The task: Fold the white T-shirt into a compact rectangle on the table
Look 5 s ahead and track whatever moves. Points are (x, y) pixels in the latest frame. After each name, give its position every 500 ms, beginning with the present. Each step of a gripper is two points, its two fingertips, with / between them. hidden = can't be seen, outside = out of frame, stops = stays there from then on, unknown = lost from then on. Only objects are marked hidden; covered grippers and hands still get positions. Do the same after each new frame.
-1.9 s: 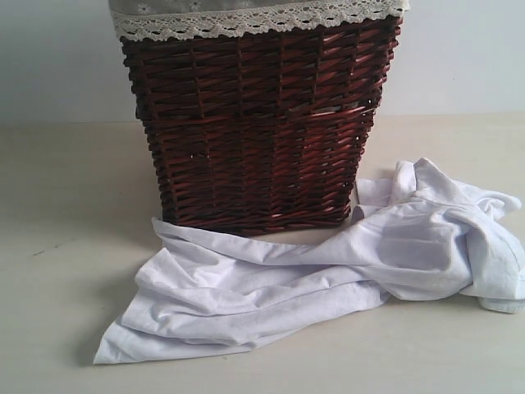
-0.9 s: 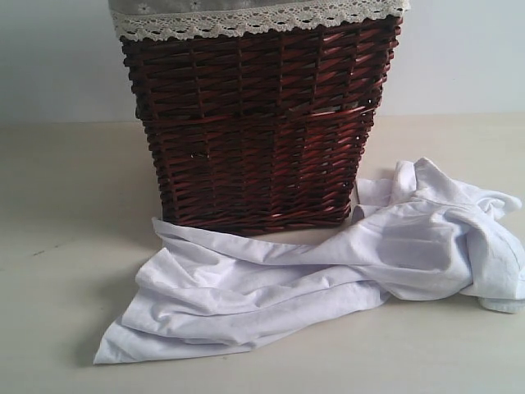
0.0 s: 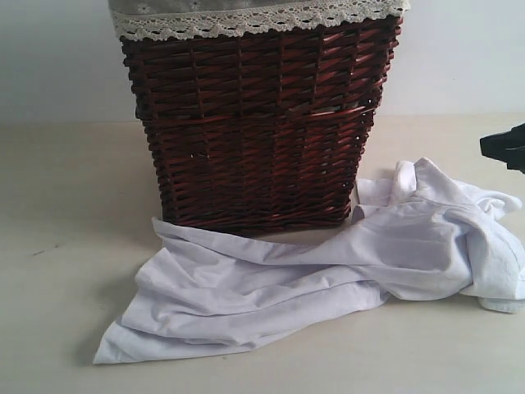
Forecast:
white T-shirt: (330, 269) (330, 269) (326, 263) (351, 290) (359, 299) (359, 300) (359, 300) (359, 300) (362, 309) stops
robot's right gripper: (484, 146)/(517, 135) (431, 204)/(455, 194) (454, 163)/(454, 162) outside outside (468, 273)/(489, 230) (520, 366)/(513, 305) outside outside outside (521, 263)/outside

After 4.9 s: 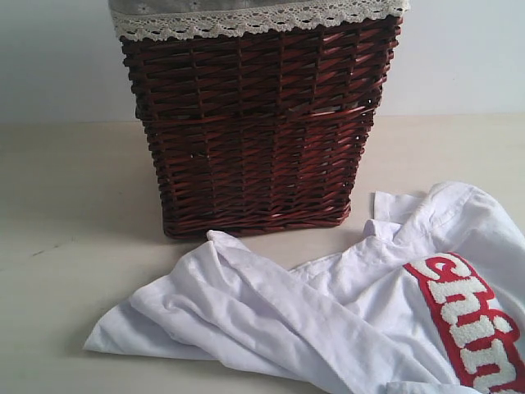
white T-shirt: (363, 314) (365, 307) (368, 299) (377, 291) (377, 291) (377, 291) (377, 291) (377, 291) (377, 291) (380, 287) (385, 279)
robot's right gripper: outside (493, 304)/(493, 304) (466, 301)/(466, 301) (482, 194)/(487, 191) (349, 234)/(349, 234) (310, 245)/(328, 228) (288, 287)/(305, 262) (285, 276)/(296, 261) (289, 280)/(312, 246) (298, 293)/(301, 288) (280, 208)/(281, 207)

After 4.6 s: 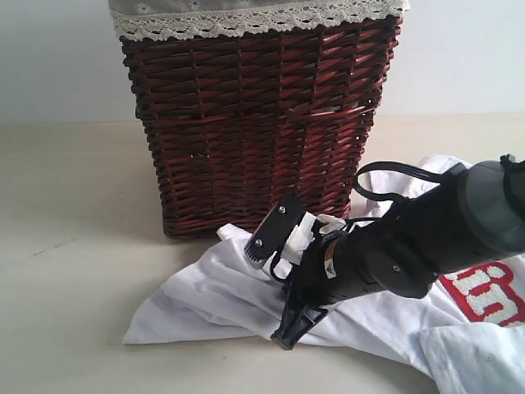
white T-shirt: (381, 286) (387, 279) (373, 294) (348, 315) (348, 315) (348, 315) (348, 313) (346, 308) stops
robot's right gripper: (298, 290)/(299, 289) (284, 199)/(285, 198) (268, 389)/(268, 387) outside outside/(278, 339) (476, 311)/(500, 265) (438, 338)/(463, 307) (413, 281)/(421, 272) (407, 197)/(443, 167) (512, 276)/outside (438, 243)/(439, 243)

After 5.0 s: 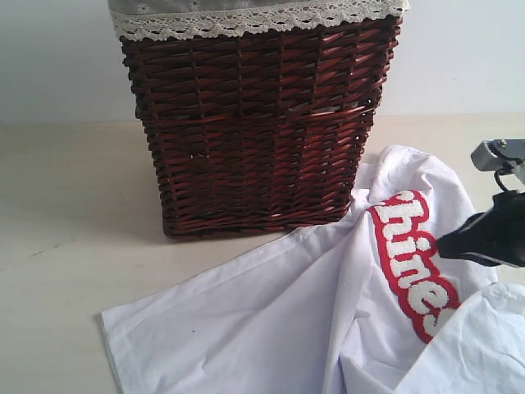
white T-shirt: (345, 305) (345, 305) (343, 305) (326, 309) (315, 310) (315, 310) (315, 310) (316, 310) (323, 308) (342, 303) (351, 304)
robot's right gripper: (438, 243)/(439, 243) (508, 224)/(509, 224) (486, 283)/(486, 283) (396, 249)/(396, 249) (394, 228)/(423, 213) (432, 222)/(466, 214) (426, 274)/(458, 269) (415, 275)/(449, 271) (459, 252)/(460, 252) outside outside

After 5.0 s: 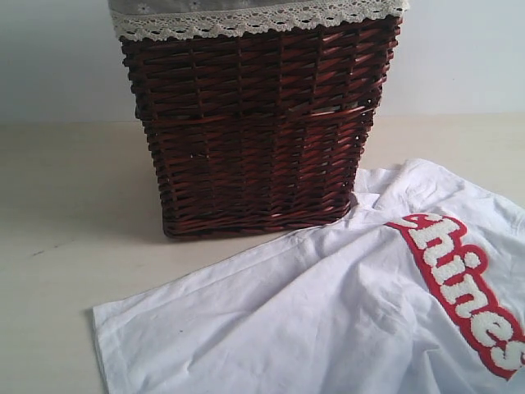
robot's left gripper: outside outside outside outside outside outside outside outside (239, 380)/outside outside outside

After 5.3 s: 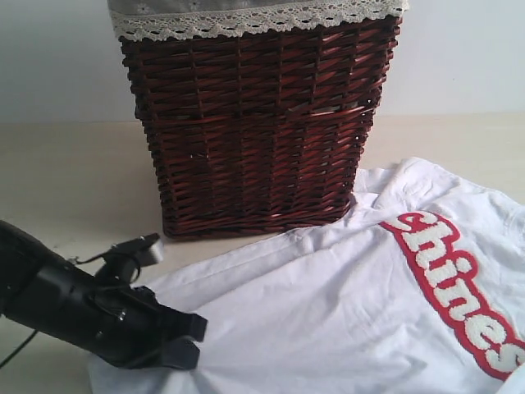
white T-shirt: (341, 304) (306, 306) (291, 307) (291, 307) (292, 307) (295, 308) (299, 314) (299, 317) (311, 315) (320, 314) (320, 314)
robot's left gripper: (211, 365)/(211, 365) (135, 322)/(135, 322) (145, 304)/(149, 304) (231, 219)/(232, 220) (199, 241)/(199, 241) (202, 242)/(203, 242) (202, 242)/(203, 242) (203, 242)/(203, 242) (203, 242)/(203, 242) (204, 242)/(204, 242) (212, 152)/(212, 152)
robot's right gripper: outside outside outside outside (474, 283)/(475, 283) (506, 308)/(506, 308) outside outside (519, 283)/(520, 283) outside (510, 257)/outside

